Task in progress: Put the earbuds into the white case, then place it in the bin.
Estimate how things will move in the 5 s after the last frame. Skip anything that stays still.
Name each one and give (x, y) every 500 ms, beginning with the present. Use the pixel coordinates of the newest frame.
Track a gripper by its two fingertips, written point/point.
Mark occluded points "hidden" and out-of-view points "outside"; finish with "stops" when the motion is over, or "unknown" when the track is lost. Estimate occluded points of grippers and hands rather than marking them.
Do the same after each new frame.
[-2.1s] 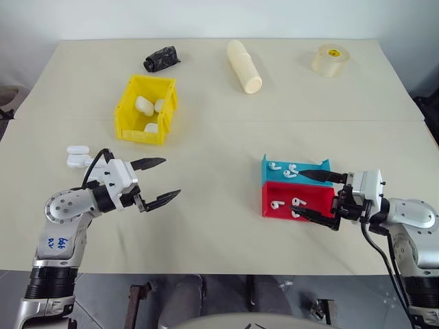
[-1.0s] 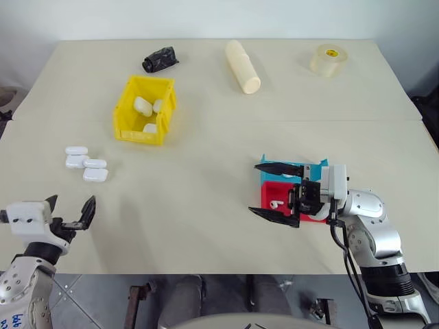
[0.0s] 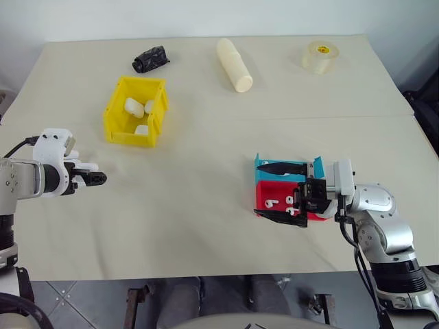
white earbud charging case: (87, 174) (92, 172) (95, 171) (112, 162) (161, 167) (217, 185) (252, 197) (248, 200) (249, 199) (251, 198) (252, 197)
white earbud: (292, 211) (294, 212) (293, 211) (295, 211) (296, 211) (296, 211) (298, 212) (300, 213) stops
white earbud: (292, 199) (294, 200) (293, 200) (295, 200) (295, 200) (295, 200) (299, 201) stops
red plastic tray: (293, 199) (296, 200) (294, 200) (296, 200) (297, 200) (297, 200) (300, 202) stops
blue plastic tray: (289, 169) (292, 170) (291, 169) (293, 170) (293, 170) (293, 170) (297, 171) stops
left gripper: (77, 167)/(106, 178) (81, 170)/(110, 182) (82, 169)/(107, 180) (103, 167)/(128, 173) (155, 164)/(175, 182) (211, 173)/(227, 204) (246, 181)/(260, 220) (242, 184)/(255, 222) (244, 183)/(257, 221) (245, 183)/(259, 220) (247, 182)/(260, 219)
right gripper: (257, 167)/(253, 210) (256, 169)/(252, 212) (254, 169)/(250, 212) (257, 171)/(253, 212) (293, 180)/(284, 218) (333, 191)/(320, 226) (337, 194)/(323, 227) (310, 198)/(300, 234) (302, 200)/(296, 230) (301, 205)/(296, 223) (302, 209)/(300, 221)

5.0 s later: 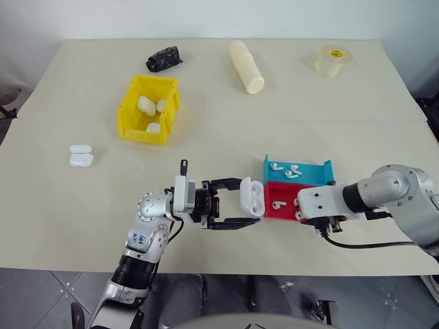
white earbud charging case: (252, 197) (253, 196) (251, 197) (247, 194) (247, 182) (248, 178) (249, 177) (249, 180) (247, 183) (241, 188) (234, 193)
white earbud: (301, 215) (301, 215) (297, 209) (289, 180) (279, 142) (261, 151) (257, 159) (255, 165) (253, 171) hidden hidden
left gripper: (247, 182)/(260, 219) (247, 182)/(261, 219) (245, 183)/(259, 219) (241, 180)/(255, 215) (241, 171)/(256, 203) (242, 169)/(257, 201) (243, 167)/(258, 199) (243, 170)/(257, 202) (242, 173)/(256, 206) (236, 176)/(251, 209) (231, 178)/(246, 213)
right gripper: (302, 209)/(300, 221) (302, 212)/(299, 221) (297, 205)/(295, 214) (288, 174)/(284, 184) (277, 135)/(271, 145) (259, 144)/(252, 154) (256, 151)/(250, 161) (254, 154)/(247, 168) (259, 158)/(252, 177) (296, 172)/(285, 196) (333, 186)/(319, 215)

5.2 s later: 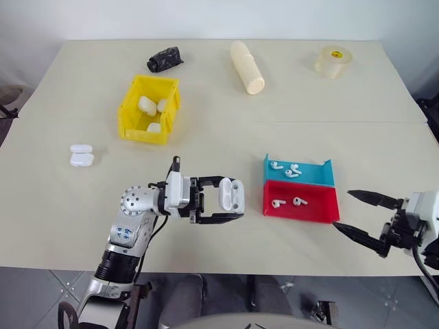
white earbud charging case: (232, 195) (239, 194) (244, 194) (247, 195) (248, 195) (249, 195) (250, 196) (247, 197) (244, 199) stops
white earbud: (300, 201) (298, 201) (300, 201) (300, 199) (300, 197) (299, 197) (297, 195) (287, 184) (276, 173) (264, 173) (252, 176)
left gripper: (229, 180)/(244, 215) (235, 180)/(247, 211) (239, 180)/(250, 211) (242, 181)/(253, 212) (244, 182)/(254, 212) (245, 182)/(255, 212) (246, 182)/(256, 212) (244, 183)/(254, 215) (241, 184)/(251, 217) stops
right gripper: (348, 192)/(333, 223) (343, 191)/(329, 222) (314, 185)/(303, 217) (302, 185)/(292, 216) (301, 185)/(296, 211) (300, 189)/(297, 206) (296, 191)/(293, 200) (285, 179)/(283, 189) (275, 167)/(272, 178) (263, 168)/(259, 178) (251, 170)/(246, 179)

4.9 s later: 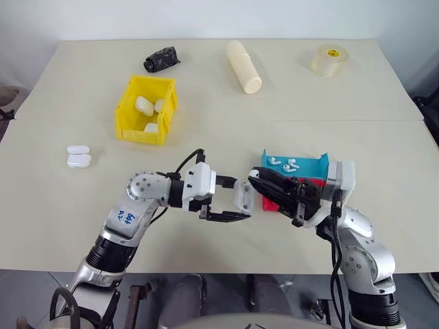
white earbud: (254, 174) (247, 181) (247, 185) (247, 187) (242, 186) (244, 187) (247, 186) (248, 185) (248, 185) stops
white earbud: (293, 163) (292, 163) (292, 163) (292, 163) (292, 163) (293, 163) (294, 163) (293, 163) (292, 162) (290, 160) (283, 157)
right gripper: (253, 168)/(248, 178) (247, 175)/(242, 185) (248, 173)/(241, 194) (277, 168)/(263, 202) (345, 170)/(325, 199) (331, 151)/(316, 179) (308, 144)/(296, 169) (299, 147)/(288, 170) (295, 150)/(287, 167) (291, 153)/(287, 163) (283, 152)/(280, 161)

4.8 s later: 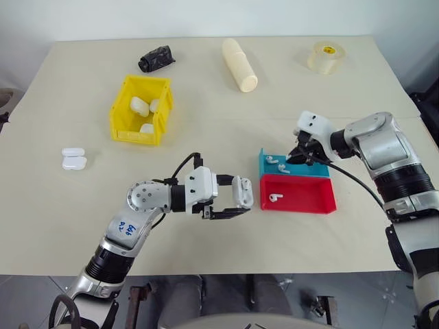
white earbud charging case: (243, 193) (241, 188) (244, 178) (245, 173) stops
white earbud: (246, 184) (244, 180) (247, 169) (248, 163) stops
white earbud: (289, 158) (274, 155) (257, 162) (248, 169) (251, 167) (250, 164) (281, 166) (300, 161) (300, 164) (299, 176) (299, 176)
blue plastic tray: (294, 164) (295, 164) (296, 165) (296, 165) (296, 165) (296, 165) (295, 165) (295, 165) (298, 166) (300, 171) (299, 170)
left gripper: (238, 179)/(250, 209) (237, 176)/(249, 206) (239, 166)/(253, 195) (239, 162)/(254, 190) stops
right gripper: (289, 154)/(286, 162) (273, 149)/(270, 160) (256, 156)/(251, 167) (248, 164)/(242, 174) (252, 162)/(246, 172) (250, 158)/(244, 168) (282, 161)/(277, 171) (300, 156)/(296, 166) (299, 157)/(297, 167) (299, 163)/(298, 178) (299, 163)/(298, 179)

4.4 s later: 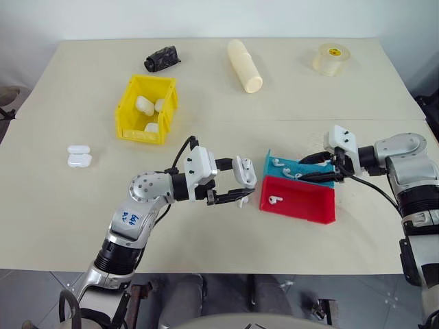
white earbud charging case: (244, 173) (244, 172) (244, 172) (244, 172) (244, 172) (244, 171) (242, 170) (246, 165) stops
white earbud: (247, 164) (247, 164) (246, 163) (246, 163) (246, 163) (246, 162) (244, 161) (248, 157) (249, 155) (249, 157) (247, 157)
white earbud: (299, 176) (299, 176) (299, 176) (298, 175) (298, 173) (296, 169) (287, 146) (262, 148) (258, 158) (255, 164) (252, 167)
left gripper: (239, 163)/(255, 189) (238, 163)/(255, 189) (238, 163)/(255, 189) (238, 162)/(254, 188) (238, 162)/(254, 188) (238, 162)/(254, 188) (237, 161)/(253, 187) (240, 157)/(257, 183) (241, 155)/(258, 181) (240, 157)/(257, 183) (238, 157)/(255, 183)
right gripper: (298, 162)/(298, 178) (299, 163)/(298, 179) (300, 164)/(299, 179) (299, 165)/(298, 179) (298, 166)/(297, 177) (298, 164)/(294, 173) (287, 142)/(283, 151) (261, 145)/(256, 154) (259, 155)/(252, 164) (257, 160)/(249, 170) (252, 161)/(247, 173)

